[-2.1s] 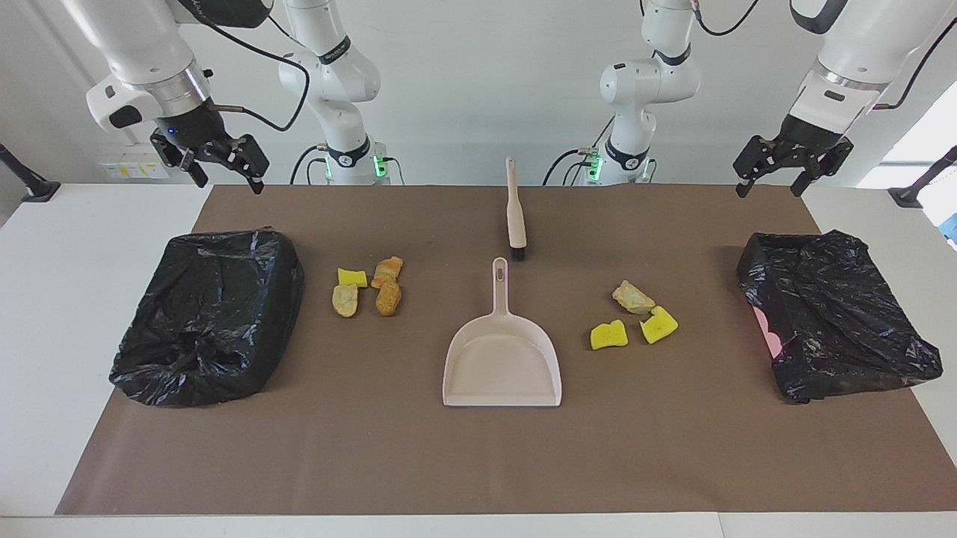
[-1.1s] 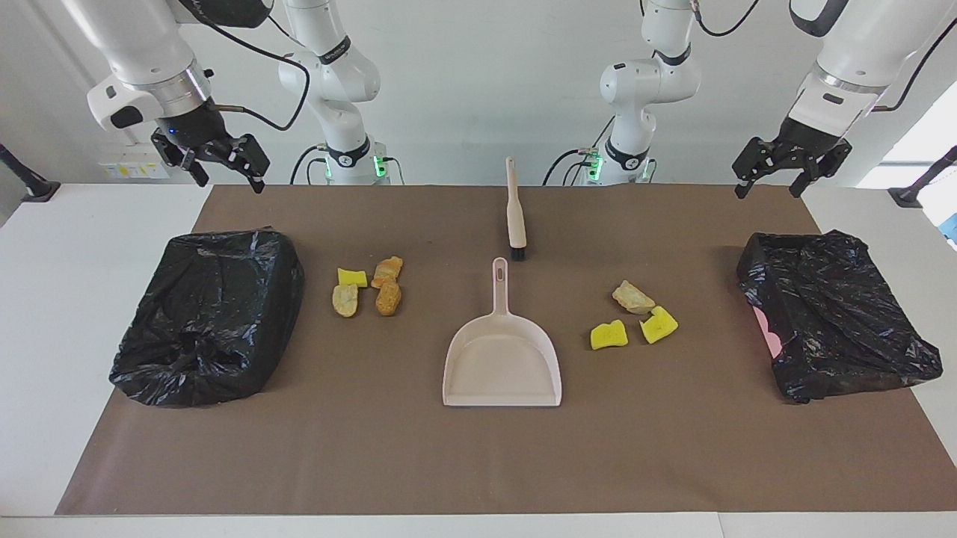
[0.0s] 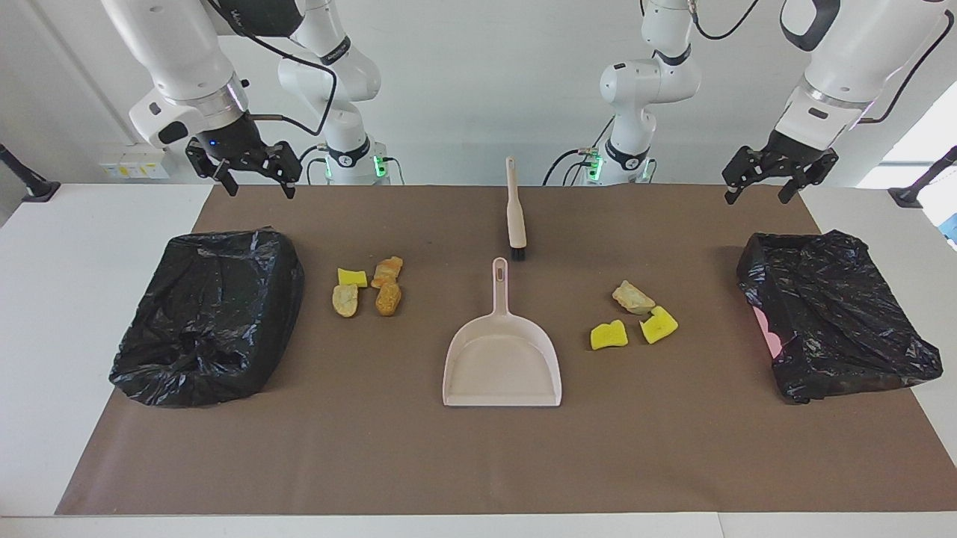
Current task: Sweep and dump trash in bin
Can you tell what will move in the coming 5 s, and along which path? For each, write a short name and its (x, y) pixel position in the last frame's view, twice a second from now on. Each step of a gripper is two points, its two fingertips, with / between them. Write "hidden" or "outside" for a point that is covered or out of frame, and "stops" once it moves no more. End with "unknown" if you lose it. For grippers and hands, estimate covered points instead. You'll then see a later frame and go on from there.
pink dustpan: (502, 353) (502, 353) (502, 353) (502, 353) (502, 353) (502, 353) (503, 352) (501, 349) (480, 347) (484, 335) (487, 305)
hand brush with black bristles: (516, 214) (516, 214) (516, 214) (516, 214) (516, 214) (516, 214) (523, 213) (569, 222) (655, 245) (711, 291) (702, 319)
robot's left gripper: (732, 201)/(782, 199) (656, 181)/(702, 183) (575, 165)/(617, 167) (516, 167)/(553, 167) (496, 179)/(529, 180) (498, 185)/(526, 186) (517, 182)/(526, 183) (557, 182)/(567, 182) (636, 202)/(647, 201) (694, 251)/(705, 249) (681, 281)/(692, 280)
robot's right gripper: (237, 192)/(290, 195) (278, 233)/(330, 234) (360, 271)/(408, 266) (432, 287)/(477, 283) (483, 296)/(524, 293) (488, 301)/(513, 300) (490, 300)/(511, 299) (491, 293)/(504, 292) (444, 293)/(457, 287) (433, 292)/(444, 283) (430, 287)/(435, 275)

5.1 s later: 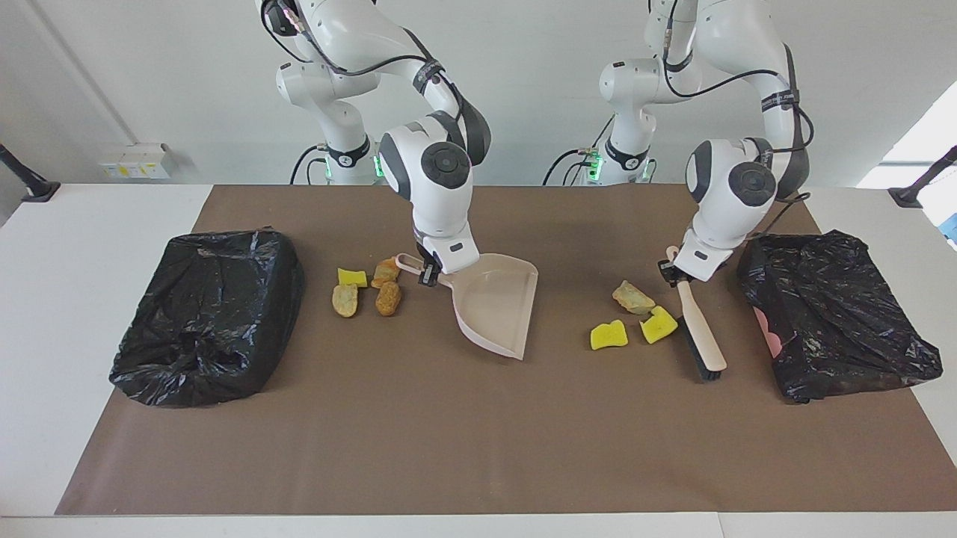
pink dustpan: (487, 300) (483, 295) (485, 296) (487, 297) (487, 297) (481, 291) (488, 276) (500, 278) (502, 280) (489, 280) (457, 271)
hand brush with black bristles: (698, 321) (648, 326) (594, 308) (536, 286) (615, 261) (639, 257) (606, 260) (565, 261) (540, 255) (568, 249) (556, 234)
yellow sponge piece: (609, 335) (603, 332) (557, 311) (498, 281) (501, 279) (494, 273) (500, 256) (508, 259) (493, 259) (480, 259) (446, 251)
yellow sponge piece: (659, 324) (619, 314) (593, 299) (571, 284) (571, 284) (571, 284) (565, 280) (535, 262) (517, 258) (515, 259) (483, 249)
pale bread chunk: (632, 297) (625, 296) (619, 294) (616, 294) (616, 294) (615, 295) (592, 299) (544, 297) (506, 286) (491, 288) (460, 281)
robot's left gripper: (674, 282)/(685, 281) (633, 288)/(643, 287) (573, 275)/(584, 276) (529, 249)/(539, 251) (602, 220)/(612, 219) (619, 223)/(629, 221) (592, 229)/(602, 228) (560, 230)/(570, 232) (530, 221)/(539, 222) (558, 216)/(569, 216) (546, 196)/(556, 195)
robot's right gripper: (431, 283)/(435, 271) (429, 274)/(433, 263) (433, 277)/(438, 266) (435, 279)/(439, 268) (435, 280)/(439, 269) (426, 277)/(430, 266) (436, 264)/(438, 253) (449, 269)/(450, 258) (451, 271)/(452, 260) (436, 275)/(437, 263) (395, 275)/(395, 262)

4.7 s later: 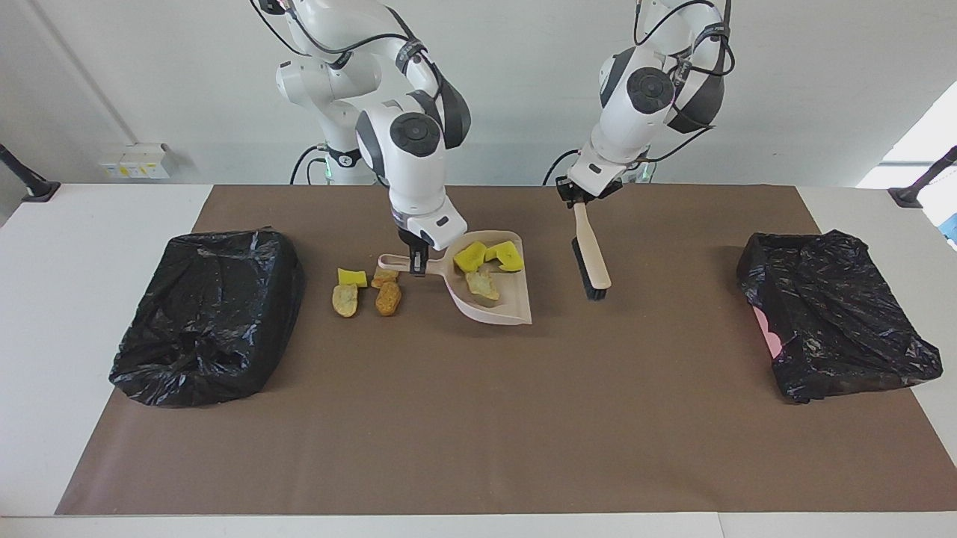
pink dustpan: (480, 276) (441, 268) (382, 263) (311, 257) (207, 268) (179, 274) (157, 262) (130, 241) (175, 245) (222, 261) (263, 279)
hand brush with black bristles: (588, 244) (539, 230) (513, 226) (505, 226) stops
yellow sponge piece: (470, 257) (429, 247) (372, 242) (305, 237) (206, 245) (180, 250) (204, 252) (224, 260) (224, 260) hidden (224, 260)
yellow sponge piece: (505, 256) (467, 246) (411, 238) (344, 232) (247, 246) (220, 259) (235, 262) (247, 256) (247, 256) hidden hidden
pale bread chunk: (481, 285) (444, 279) (386, 273) (316, 268) (215, 276) (188, 285) (224, 292) (245, 293) (245, 293) hidden hidden
robot's left gripper: (569, 206)/(580, 205) (520, 195)/(530, 195) (496, 196)/(505, 196) (492, 197)/(501, 197) (487, 203)/(508, 201) (524, 234)/(558, 228) (583, 261)/(616, 252) (639, 265)/(674, 259) (693, 238)/(733, 236) (726, 197)/(773, 194) (737, 190)/(787, 187)
robot's right gripper: (421, 275)/(422, 263) (377, 273)/(377, 260) (297, 270)/(298, 256) (201, 267)/(202, 253) (113, 267)/(117, 253) (89, 255)/(96, 241) (76, 231)/(81, 216) (47, 203)/(54, 187) (83, 210)/(92, 197) (142, 230)/(153, 218) (231, 255)/(244, 245)

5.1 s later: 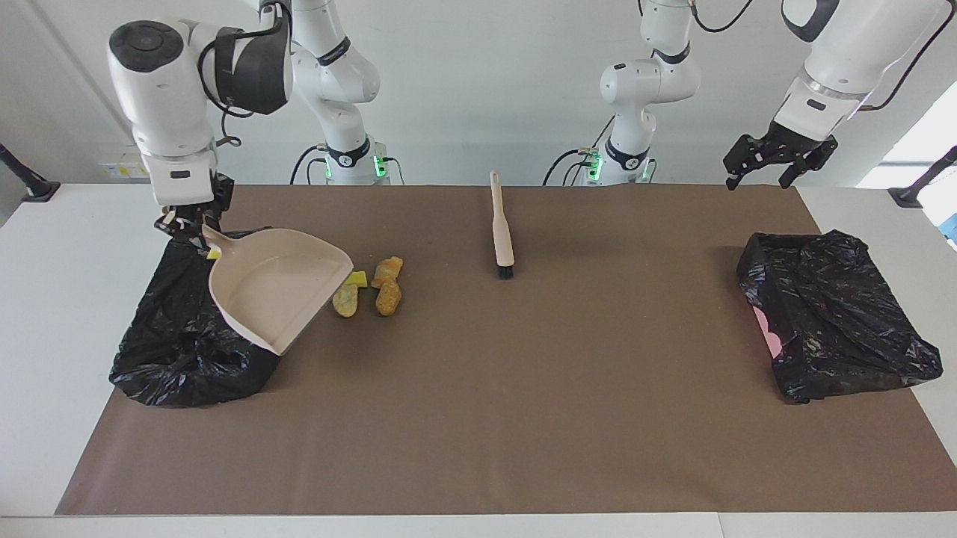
pink dustpan: (274, 284) (363, 342) (414, 357) (462, 373) (488, 379) (495, 382) (504, 387) stops
robot's left gripper: (742, 195)/(792, 192) (733, 196)/(783, 195) (713, 197)/(762, 198) (727, 198)/(779, 197) (731, 194)/(783, 192) (729, 194)/(781, 193) (730, 194)/(782, 193) (730, 194)/(782, 193) (730, 194)/(782, 193) (730, 197)/(782, 197) (729, 216)/(781, 214)
robot's right gripper: (253, 265)/(267, 255) (337, 294)/(352, 286) (396, 298)/(411, 293) (447, 311)/(462, 309) (487, 321)/(501, 320) (491, 331)/(516, 330) (481, 319)/(524, 317) (428, 285)/(475, 283) (369, 287)/(417, 287) (342, 269)/(390, 269) (406, 233)/(449, 235)

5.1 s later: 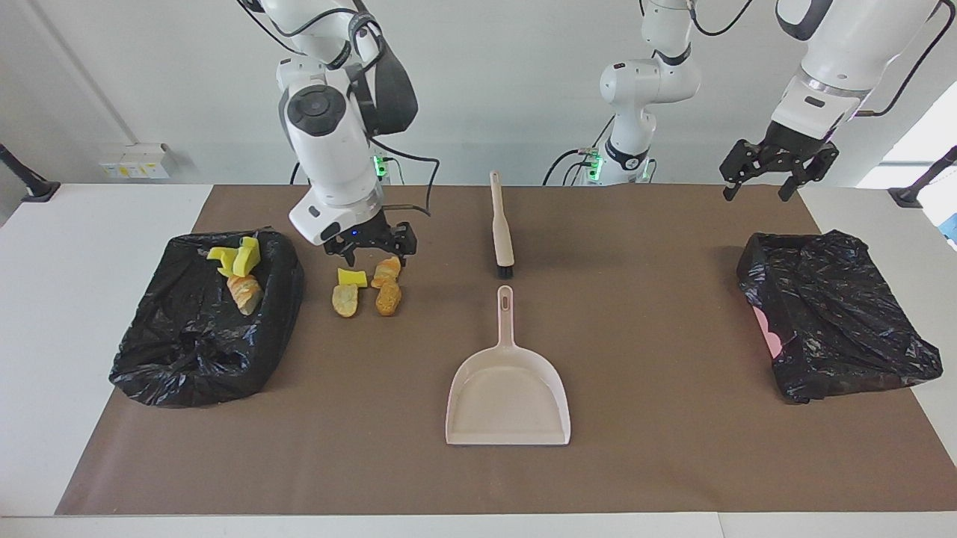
pink dustpan: (507, 389) (507, 389) (507, 389) (507, 389) (507, 389) (507, 389) (508, 388) (529, 374) (550, 360) (556, 338) (529, 288)
hand brush with black bristles: (502, 230) (502, 230) (502, 230) (502, 230) (502, 230) (502, 230) (501, 230) (459, 235) (417, 240) (377, 253) (313, 281)
robot's left gripper: (712, 229)/(763, 227) (607, 255)/(655, 257) (555, 274)/(600, 276) (514, 310)/(557, 312) (483, 312)/(524, 315) (490, 318)/(517, 319) (519, 315)/(532, 317) (578, 309)/(592, 315) (610, 289)/(621, 300) (592, 257)/(600, 268) (585, 247)/(591, 257)
robot's right gripper: (427, 227)/(468, 230) (476, 216)/(513, 217) (486, 216)/(522, 216) (484, 214)/(519, 216) (483, 205)/(514, 208) (491, 205)/(508, 207) (490, 204)/(499, 204) (450, 195)/(460, 196) (392, 211)/(403, 213) (341, 237)/(353, 239) (303, 250)/(315, 252)

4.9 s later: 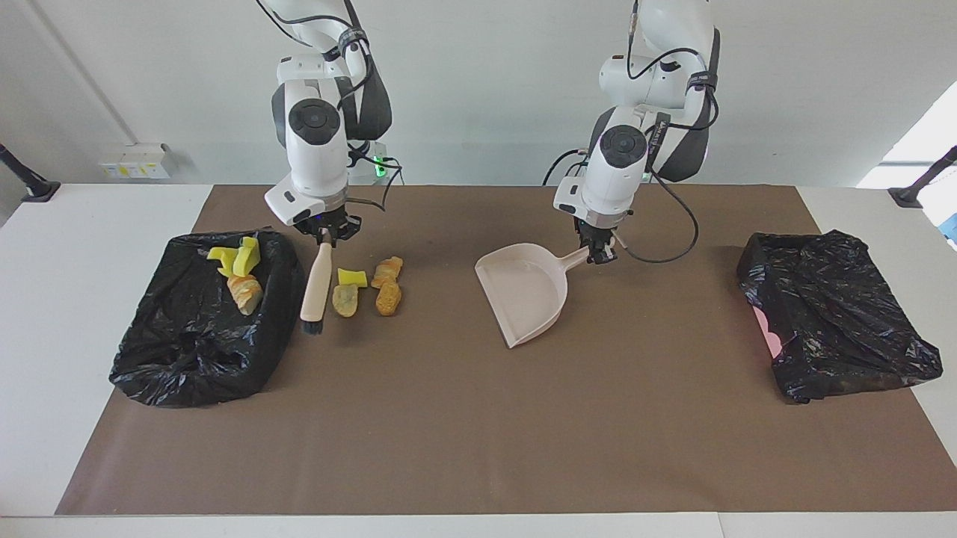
hand brush with black bristles: (317, 279) (294, 288) (296, 294) (317, 277) (362, 272) (380, 273) (441, 278) (494, 267) (463, 267) (401, 262) (374, 241)
small yellow sponge piece: (353, 278) (353, 278) (353, 278) (353, 278) (385, 278) (401, 279) (462, 285) (524, 276) stops
oval bread slice: (345, 300) (345, 300) (345, 300) (345, 300) (382, 300) (399, 301) (461, 307) (521, 298) (513, 293) stops
croissant piece: (387, 272) (387, 272) (387, 272) (387, 272) (397, 268) (404, 266) (419, 265) stops
brown nugget: (389, 297) (389, 297) (389, 297) (389, 297) (406, 297) (420, 298) (482, 304) (540, 300) stops
robot's right gripper: (309, 248)/(320, 250) (296, 254)/(308, 255) (302, 259)/(314, 260) (317, 240)/(328, 241) (358, 239)/(368, 240) (421, 251)/(431, 250) (481, 241)/(492, 239) (508, 227)/(518, 224) (453, 229)/(464, 227) (392, 225)/(404, 225) (372, 205)/(382, 206)

